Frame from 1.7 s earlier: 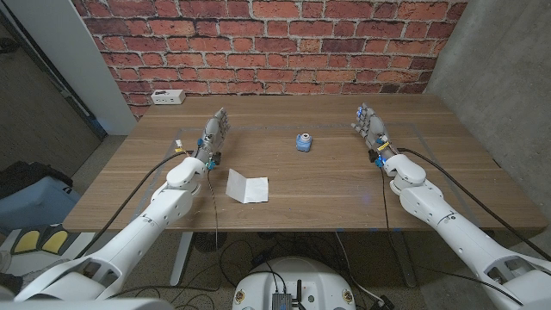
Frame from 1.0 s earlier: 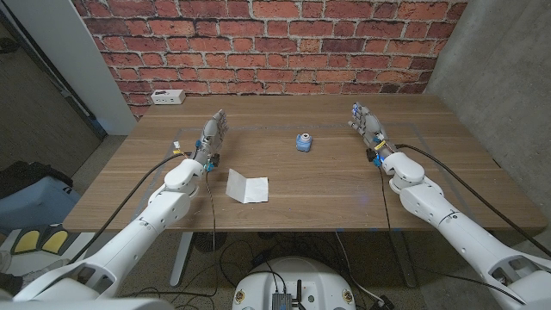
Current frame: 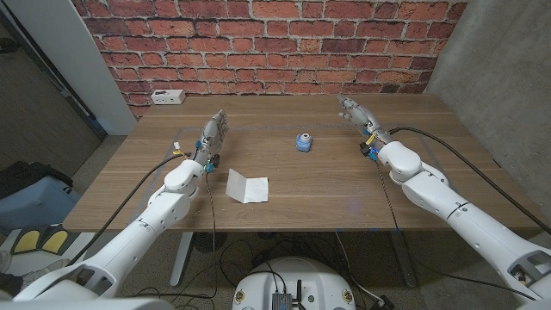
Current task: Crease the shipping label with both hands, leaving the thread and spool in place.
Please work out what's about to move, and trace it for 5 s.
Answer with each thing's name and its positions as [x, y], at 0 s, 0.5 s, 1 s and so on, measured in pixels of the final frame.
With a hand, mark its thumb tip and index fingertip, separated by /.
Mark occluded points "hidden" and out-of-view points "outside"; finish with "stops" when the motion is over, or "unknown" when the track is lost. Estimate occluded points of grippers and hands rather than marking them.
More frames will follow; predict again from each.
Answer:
left robot hand: [215, 121]/[222, 110] [216, 121]/[223, 111] [217, 121]/[224, 112] [217, 122]/[224, 112] [217, 122]/[224, 113] [217, 123]/[225, 114] [216, 125]/[223, 115] [213, 128]/[222, 117] [211, 130]/[220, 119] stops
right robot hand: [339, 114]/[340, 97] [331, 108]/[328, 95] [322, 102]/[317, 92] [305, 100]/[307, 91] [295, 103]/[298, 92] [289, 109]/[290, 95] [282, 114]/[285, 99] [276, 120]/[279, 104] [272, 127]/[274, 110] [268, 135]/[270, 117] [267, 142]/[267, 124]

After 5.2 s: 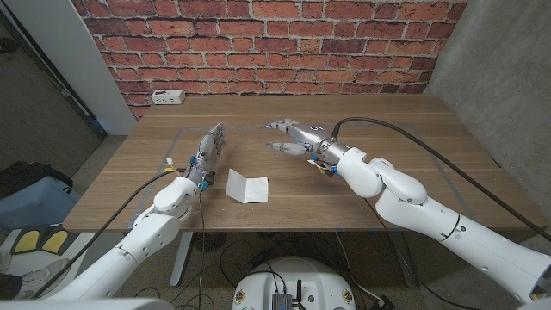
left robot hand: [211, 134]/[220, 123] [211, 135]/[220, 124] [212, 137]/[222, 124] [211, 139]/[222, 126] [209, 144]/[220, 130] [206, 149]/[218, 135] [205, 155]/[217, 140] [205, 160]/[216, 145] [203, 164]/[214, 148] [203, 167]/[214, 151] [203, 169]/[213, 154]
right robot hand: [267, 145]/[266, 127] [267, 151]/[265, 132] [265, 157]/[262, 137] [262, 164]/[259, 144] [260, 169]/[256, 151] [259, 176]/[255, 158] [257, 182]/[254, 164] [257, 188]/[254, 170] [257, 193]/[254, 177] [259, 194]/[256, 178] [261, 195]/[258, 180]

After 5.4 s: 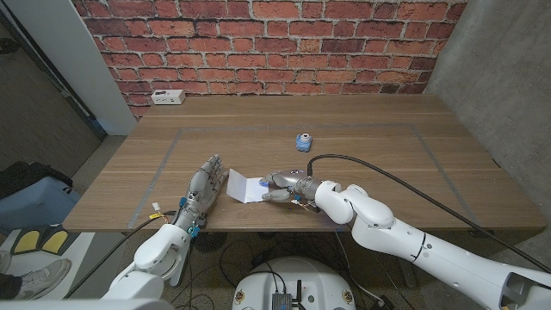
white folded shipping label: [247, 188] [248, 188] [250, 188] [254, 190] [255, 191] [255, 191] [255, 191] [256, 191] [259, 190] [263, 188] [267, 187]
left robot hand: [203, 171]/[213, 157] [204, 172]/[213, 156] [206, 171]/[215, 156] [208, 171]/[217, 156] [207, 171]/[219, 153] [204, 176]/[216, 160] [201, 183]/[212, 170] [201, 184]/[213, 171] [206, 179]/[219, 167] [212, 172]/[227, 162] [219, 166]/[236, 157]

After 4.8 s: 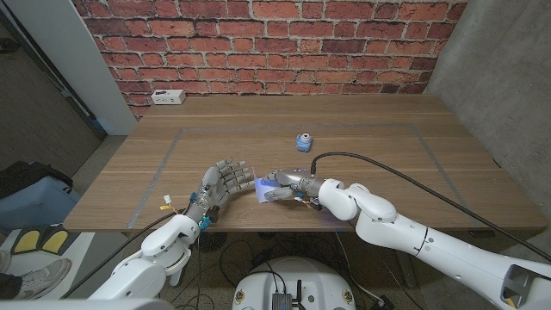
white folded shipping label: [266, 188] [269, 186] [272, 184] [275, 182] [279, 179] [283, 176] [288, 172] stops
left robot hand: [215, 168]/[232, 159] [226, 162]/[242, 154] [234, 158]/[250, 152] [241, 155]/[258, 150] [245, 152]/[261, 146] [247, 149]/[263, 143] [250, 146]/[265, 139] [250, 143]/[265, 135] [252, 143]/[267, 136] stops
right robot hand: [264, 195]/[263, 179] [269, 193]/[268, 177] [272, 192]/[270, 176] [269, 191]/[267, 175] [275, 185]/[272, 169] [282, 176]/[279, 161] [290, 168]/[286, 153] [288, 158]/[288, 145] [290, 155]/[287, 140] [289, 158]/[283, 145] [289, 161]/[281, 145]

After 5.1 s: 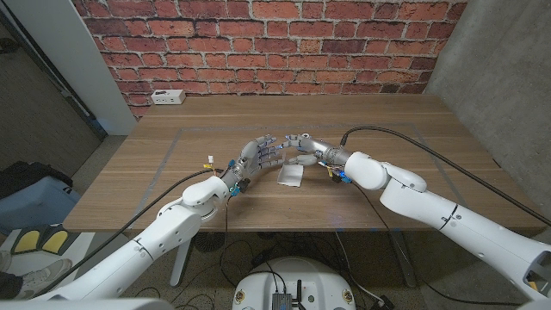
left robot hand: [256, 142]/[270, 135] [257, 141]/[272, 135] [258, 141]/[273, 135] [260, 139]/[274, 133] [262, 137]/[278, 133] [270, 136]/[283, 142] [281, 136]/[282, 148] [289, 141]/[283, 154] [293, 149]/[286, 161] [297, 157]/[287, 166] [298, 163]/[286, 171]
right robot hand: [288, 161]/[281, 146] [292, 163]/[286, 149] [296, 165]/[291, 153] [300, 169]/[298, 158] [303, 177]/[303, 163] [302, 179]/[301, 166] stops

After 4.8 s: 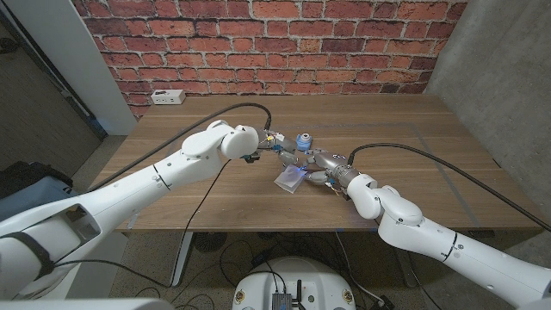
left robot hand: [298, 160]/[287, 168] [298, 167]/[285, 175] [299, 167]/[286, 175] [302, 165]/[295, 171] [305, 160]/[303, 164] [304, 160]/[301, 165] [304, 162]/[299, 167] [305, 164]/[300, 169] [308, 162]/[306, 166] [310, 161]/[307, 166] [306, 166]/[302, 171]

